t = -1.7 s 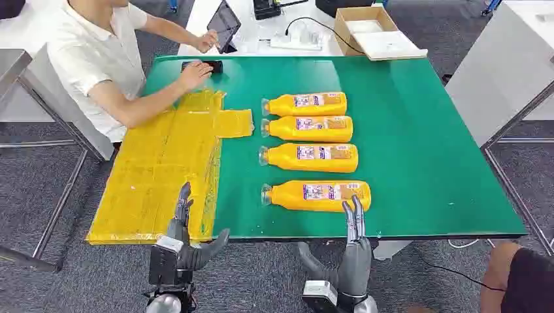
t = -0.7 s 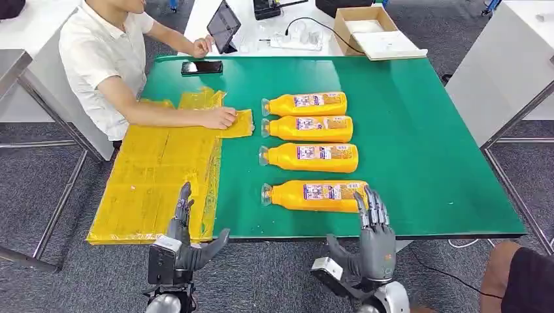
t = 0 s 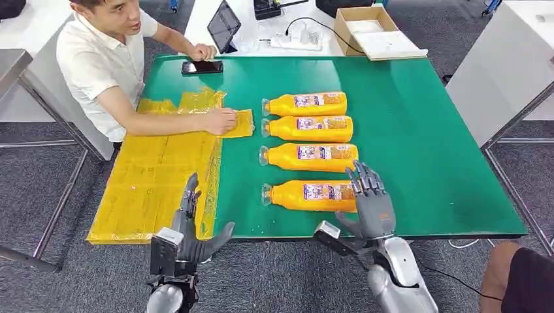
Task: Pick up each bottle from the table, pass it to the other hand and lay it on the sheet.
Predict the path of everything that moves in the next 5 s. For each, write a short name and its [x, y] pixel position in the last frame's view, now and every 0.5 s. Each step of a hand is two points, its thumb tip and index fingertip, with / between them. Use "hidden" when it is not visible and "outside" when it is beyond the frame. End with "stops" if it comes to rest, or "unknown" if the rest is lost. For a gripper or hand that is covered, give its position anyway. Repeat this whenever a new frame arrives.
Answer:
orange detergent bottle: [318, 195] [318, 195] [318, 195] [322, 189] [316, 192] [286, 198] [250, 205] [213, 211] [193, 217] [195, 214] [197, 212]
left robot hand: [233, 224]/[195, 174] [234, 224]/[197, 174] [235, 225]/[199, 174] [235, 226]/[198, 175] [231, 224]/[194, 175] [229, 226]/[195, 175] [228, 230]/[198, 174] [227, 234]/[201, 174] [230, 229]/[211, 175] [231, 226]/[217, 186] [232, 224]/[218, 193]
right robot hand: [338, 214]/[349, 169] [337, 214]/[347, 171] [336, 215]/[345, 173] [343, 208]/[351, 174] [343, 212]/[345, 178] [316, 222]/[318, 184] [283, 233]/[285, 190] [249, 244]/[252, 197] [230, 250]/[233, 202] [228, 254]/[233, 200] [229, 266]/[238, 204]
human hand on the left: [232, 111]/[237, 117] [209, 80]/[215, 80] [185, 48]/[192, 42] [182, 49]/[191, 43] [144, 31]/[154, 27] [161, 47]/[171, 46] [193, 71]/[201, 73] [224, 95]/[230, 100] [229, 99]/[235, 103] stops

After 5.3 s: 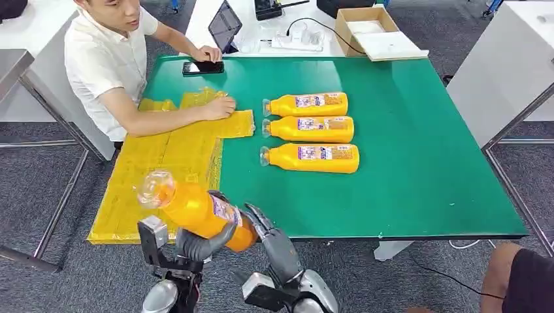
orange detergent bottle: [199, 212] [189, 208] [194, 207] [198, 187] [201, 188] [203, 189] [204, 192] [204, 196] [204, 196] [204, 196] [193, 134]
orange detergent bottle: [311, 157] [311, 157] [311, 157] [311, 157] [311, 157] [311, 157] [312, 158] [315, 158] [323, 198] stops
left robot hand: [234, 224]/[220, 193] [215, 222]/[166, 206] [210, 223]/[190, 188] [213, 197]/[197, 169] [215, 199]/[201, 162] [216, 196]/[204, 161] [220, 200]/[210, 156] [228, 204]/[205, 141] [214, 198]/[171, 130] [216, 201]/[172, 131] [221, 202]/[179, 132]
right robot hand: [234, 271]/[243, 212] [342, 240]/[366, 190] [351, 234]/[378, 189] [344, 226]/[367, 181] [336, 225]/[356, 180] [332, 227]/[351, 183] [332, 229]/[349, 185] [332, 232]/[349, 188] [318, 221]/[346, 171] [332, 216]/[348, 168] [338, 216]/[352, 173]
human hand on the left: [230, 99]/[236, 104] [222, 80]/[229, 77] [180, 40]/[175, 28] [189, 50]/[196, 39] [220, 86]/[224, 73] [221, 76]/[226, 68] [246, 120]/[254, 125] [278, 153]/[281, 164] [280, 189]/[286, 201] [264, 181]/[257, 202] [216, 121]/[218, 139]
human hand on the right: [204, 60]/[215, 61] [214, 58]/[225, 52] [215, 59]/[225, 52] [215, 62]/[225, 56] [213, 63]/[222, 58] [216, 63]/[226, 58] [216, 62]/[226, 57] [216, 61]/[225, 55] [217, 61]/[228, 55] [217, 60]/[228, 54] [213, 50]/[220, 44]

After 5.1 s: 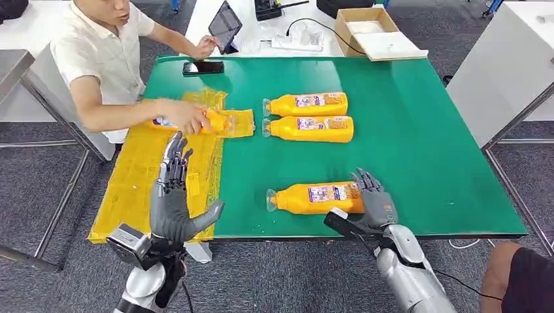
orange detergent bottle: [190, 121] [203, 99] [205, 94] stops
orange detergent bottle: [322, 198] [321, 191] [320, 190] [324, 175] [330, 157] [288, 168] [234, 188] [214, 201] [213, 201] [211, 201] [223, 198]
left robot hand: [222, 202]/[180, 132] [224, 204]/[184, 134] [223, 204]/[183, 134] [218, 205]/[182, 142] [212, 206]/[181, 152] [223, 210]/[195, 155] [239, 216]/[213, 156] [249, 219]/[220, 153] [247, 219]/[223, 159] [243, 222]/[236, 177] [243, 222]/[233, 175]
right robot hand: [339, 216]/[352, 174] [342, 209]/[350, 174] [344, 209]/[349, 176] [343, 202]/[357, 168] [342, 194]/[367, 158] [308, 203]/[330, 163] [267, 218]/[282, 170] [248, 230]/[259, 181] [244, 234]/[255, 183] [236, 245]/[251, 184] [247, 255]/[260, 191]
human hand on the left: [206, 109]/[210, 126] [219, 88]/[229, 101] [231, 107]/[238, 114] stops
human hand on the right: [212, 48]/[219, 42] [208, 37]/[203, 22] [205, 48]/[209, 41] [203, 56]/[211, 55] [200, 62]/[210, 66] [201, 53]/[207, 49] [202, 40]/[202, 24] [206, 54]/[215, 55] [204, 62]/[217, 66] [207, 52]/[219, 50] [207, 53]/[218, 48]

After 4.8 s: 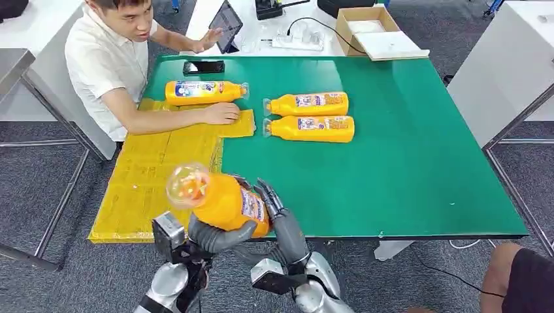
orange detergent bottle: [220, 201] [228, 192] [224, 187] [219, 188] [213, 189] [212, 189] [212, 189] [212, 190] [212, 190] [211, 181] [206, 137]
orange detergent bottle: [309, 129] [309, 129] [309, 129] [309, 129] [309, 129] [309, 129] [309, 129] [315, 151] [321, 174] [326, 192] [326, 192]
left robot hand: [254, 224]/[241, 178] [227, 218]/[221, 169] [229, 208]/[222, 165] [229, 205]/[221, 164] [229, 202]/[221, 163] [232, 201]/[224, 163] [235, 201]/[229, 164] [228, 191]/[210, 149] [220, 182]/[191, 135] [214, 177]/[176, 125] [213, 188]/[176, 138]
right robot hand: [238, 250]/[255, 187] [261, 262]/[267, 197] [267, 254]/[275, 192] [267, 251]/[274, 192] [267, 248]/[273, 192] [267, 247]/[275, 192] [268, 246]/[277, 193] [274, 243]/[282, 191] [280, 241]/[287, 190] [289, 237]/[296, 187] [310, 228]/[322, 181]
human hand on the left: [234, 106]/[240, 112] [234, 106]/[240, 112] [234, 106]/[240, 112] [234, 106]/[240, 113] [234, 106]/[240, 113] [237, 105]/[245, 113] [241, 104]/[251, 112] [246, 130]/[253, 141] [252, 156]/[255, 170] [254, 169]/[255, 185] [241, 128]/[245, 140]
human hand on the right: [212, 42]/[222, 30] [199, 70]/[214, 73] stops

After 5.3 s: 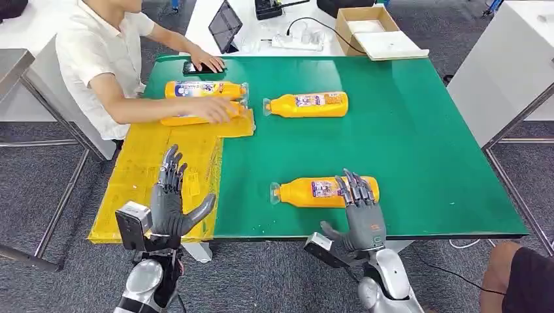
orange detergent bottle: [326, 192] [327, 190] [328, 191] [328, 189] [327, 185] [319, 183] [304, 183] [272, 185] [240, 186] [216, 195] [211, 197]
left robot hand: [213, 195]/[176, 146] [216, 199]/[179, 148] [216, 196]/[180, 145] [217, 193]/[181, 142] [217, 189]/[184, 138] [216, 188]/[182, 139] [213, 189]/[174, 142] [232, 202]/[194, 150] [251, 216]/[214, 159] [246, 212]/[209, 152] [243, 207]/[215, 153]
right robot hand: [323, 223]/[338, 177] [334, 226]/[348, 179] [340, 220]/[348, 175] [343, 212]/[350, 170] [341, 203]/[353, 165] [341, 201]/[348, 167] [328, 206]/[334, 169] [295, 209]/[305, 167] [262, 213]/[277, 165] [242, 226]/[255, 178] [236, 231]/[248, 185]
human hand on the left: [234, 104]/[239, 113] [225, 132]/[231, 137] stops
human hand on the right: [200, 69]/[216, 72] [203, 60]/[212, 60] [202, 56]/[211, 54] [202, 55]/[211, 52] [202, 58]/[211, 56] [199, 61]/[207, 60] stops

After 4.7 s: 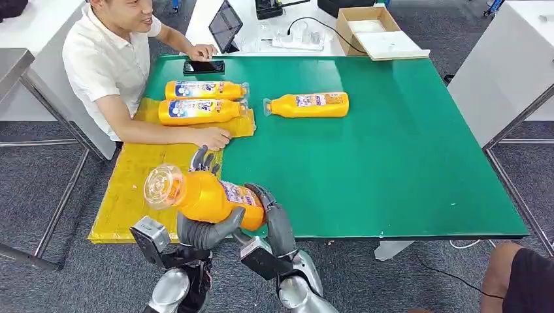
orange detergent bottle: [208, 199] [213, 196] [216, 192] [216, 189] [216, 186] [216, 182] [215, 180] [189, 169] [182, 166] [185, 177] [187, 186]
left robot hand: [241, 209]/[205, 147] [245, 206]/[221, 157] [245, 202]/[230, 163] [241, 197]/[228, 160] [236, 192]/[227, 158] [229, 193]/[220, 159] [218, 199]/[211, 161] [204, 185]/[196, 150] [199, 180]/[189, 150] [202, 190]/[199, 160] [204, 197]/[208, 168]
right robot hand: [235, 232]/[247, 185] [237, 231]/[249, 185] [239, 232]/[251, 185] [242, 236]/[253, 186] [244, 241]/[255, 187] [249, 246]/[259, 191] [257, 251]/[263, 199] [262, 250]/[265, 201] stops

